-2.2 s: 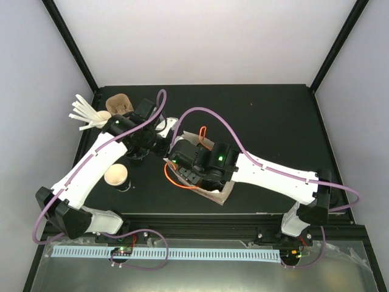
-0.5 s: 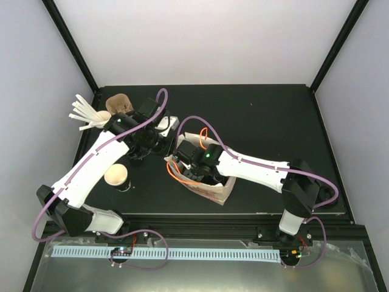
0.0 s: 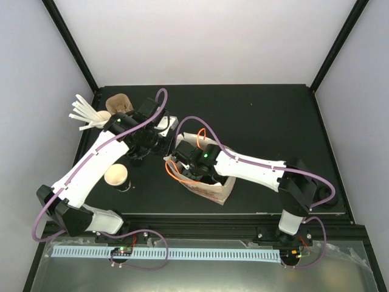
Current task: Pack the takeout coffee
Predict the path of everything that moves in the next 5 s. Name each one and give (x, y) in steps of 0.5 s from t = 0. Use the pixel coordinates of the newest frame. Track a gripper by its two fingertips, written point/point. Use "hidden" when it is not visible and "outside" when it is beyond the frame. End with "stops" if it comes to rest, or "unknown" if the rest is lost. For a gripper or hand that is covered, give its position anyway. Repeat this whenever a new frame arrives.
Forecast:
paper bag with orange handles: (201, 169) (201, 169) (203, 171) (207, 173) (208, 173) (208, 171) (208, 171) (202, 168) (196, 165) (201, 160) (207, 153)
coffee cup with black lid: hidden hidden hidden hidden hidden hidden hidden hidden (187, 159) (192, 155) (199, 152)
coffee cup with black lid: (212, 179) (212, 179) (214, 181) (218, 181) (220, 182) hidden hidden hidden (205, 177) (210, 172) (216, 166)
robot's left gripper: (173, 151)/(174, 151) (172, 150)/(173, 151) (174, 151)/(175, 151) (174, 151)/(175, 151) (178, 150)/(179, 151) (176, 148)/(177, 148) (178, 145)/(179, 145) (173, 142)/(174, 143) (169, 143)/(169, 143) (168, 139)/(169, 139) (181, 129)/(182, 129)
robot's right gripper: (187, 179)/(198, 165) (187, 179)/(197, 166) (189, 179)/(201, 167) (196, 183)/(207, 170) (193, 182)/(204, 169) (186, 177)/(197, 165) (190, 178)/(207, 161) (189, 163)/(208, 145) (197, 186)/(209, 168) (198, 186)/(211, 166) (210, 139)/(230, 122)

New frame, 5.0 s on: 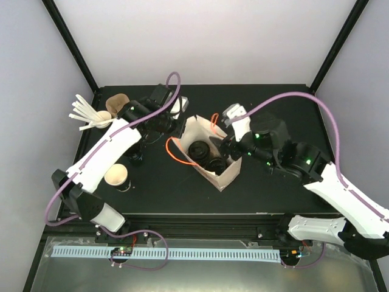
paper bag with orange handles: (207, 153) (206, 135) (211, 132) stops
coffee cup with black lid: (199, 151) (201, 133) (204, 131) stops
coffee cup with black lid: (216, 166) (209, 152) (216, 145) stops
white wrapped straw: (88, 120) (88, 120) (88, 120) hidden (88, 120) (88, 120) (88, 120) (88, 120) (88, 120) (92, 112) (116, 64)
white wrapped straw: (101, 123) (101, 123) (101, 123) (108, 121) (108, 121) (108, 121) (108, 121) (108, 121) (108, 120) (104, 117) (103, 118)
robot's left gripper: (182, 128)/(182, 129) (188, 102)/(192, 103) (173, 86)/(190, 88) (91, 130)/(102, 116) (83, 133)/(87, 116) (86, 130)/(87, 117) (89, 129)/(90, 118) (93, 129)/(93, 122) (94, 125)/(95, 124) (92, 119)/(92, 118) (102, 69)/(102, 67)
robot's right gripper: (211, 138)/(231, 121) (240, 114)/(265, 107) (235, 112)/(259, 105) (230, 108)/(255, 100) (231, 113)/(255, 105) (233, 113)/(258, 105) (230, 114)/(255, 105) (228, 114)/(253, 106) (227, 115)/(252, 106) stops

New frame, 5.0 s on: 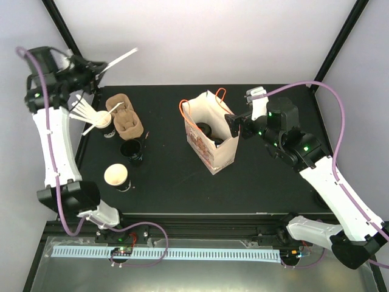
white wrapped straw: (117, 61) (172, 78) (180, 105) (193, 119) (204, 127) (206, 129) stops
robot's left gripper: (107, 67)/(107, 65) (156, 79)/(157, 78) (165, 102)/(166, 101) (172, 109)/(185, 99) (134, 113)/(143, 100) (109, 125)/(112, 112) (104, 108)/(103, 99) (109, 113)/(107, 105) (117, 113)/(115, 106) (117, 111)/(115, 105) (117, 110)/(115, 103)
robot's right gripper: (226, 116)/(250, 107) (231, 114)/(256, 106) (233, 115)/(259, 108) (235, 115)/(261, 109) (236, 118)/(262, 112) (238, 120)/(264, 114) (238, 121)/(264, 114) (235, 120)/(261, 114) stops

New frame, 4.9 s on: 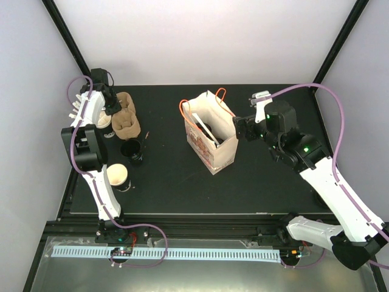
white wrapped straw: (103, 116) (103, 116) hidden hidden (93, 109) (89, 107) (113, 90) (146, 68) (179, 80) hidden hidden
black paper cup of straws: (106, 124) (106, 124) (106, 124) (106, 124) (103, 123) (101, 121) hidden hidden (99, 119) stops
robot's left gripper: (117, 110)/(115, 103) (116, 109)/(114, 103) (117, 105)/(114, 99) (118, 107)/(116, 102) (117, 104)/(117, 104) (114, 99)/(114, 99) (119, 92)/(119, 92) (168, 85)/(169, 85) (203, 101)/(204, 101) (202, 99)/(215, 109) (182, 93)/(193, 97)

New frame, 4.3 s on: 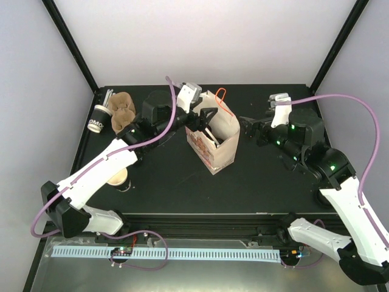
white wrapped straw: hidden hidden hidden (171, 111) (173, 110) (168, 106) (173, 83) (186, 87) (187, 86) (188, 92) (201, 94)
robot's left gripper: (201, 99)/(217, 109) (202, 100)/(213, 108) (140, 96)/(158, 96) (156, 109)/(175, 112) (167, 117)/(171, 118) (166, 121)/(167, 121) (163, 82)/(163, 82) (181, 102)/(181, 103) (183, 104)/(183, 105) (184, 111)/(184, 111) (177, 108)/(187, 118)
robot's right gripper: (241, 118)/(266, 113) (242, 118)/(268, 114) (238, 119)/(264, 114) (239, 123)/(264, 118) (237, 125)/(262, 120) (232, 120)/(257, 114) (222, 104)/(246, 98) (204, 71)/(217, 71) (192, 70)/(199, 71) (190, 73)/(194, 74) (195, 72)/(195, 72)

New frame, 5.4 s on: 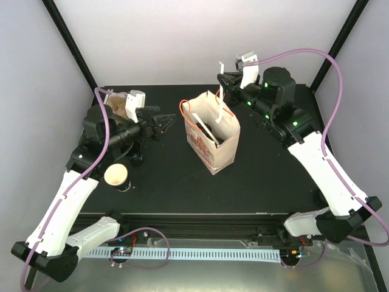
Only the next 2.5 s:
white wrapped straw: (221, 92) (208, 131) (205, 130) stops
robot's left gripper: (158, 108)/(175, 116) (152, 112)/(171, 119) (115, 137)/(140, 135) (109, 156)/(133, 152) (114, 145)/(137, 143) (116, 136)/(139, 135)
robot's right gripper: (219, 76)/(222, 75) (209, 93)/(227, 84) (241, 127)/(267, 119) (260, 144)/(285, 144) (269, 145)/(292, 147) (267, 137)/(289, 137)

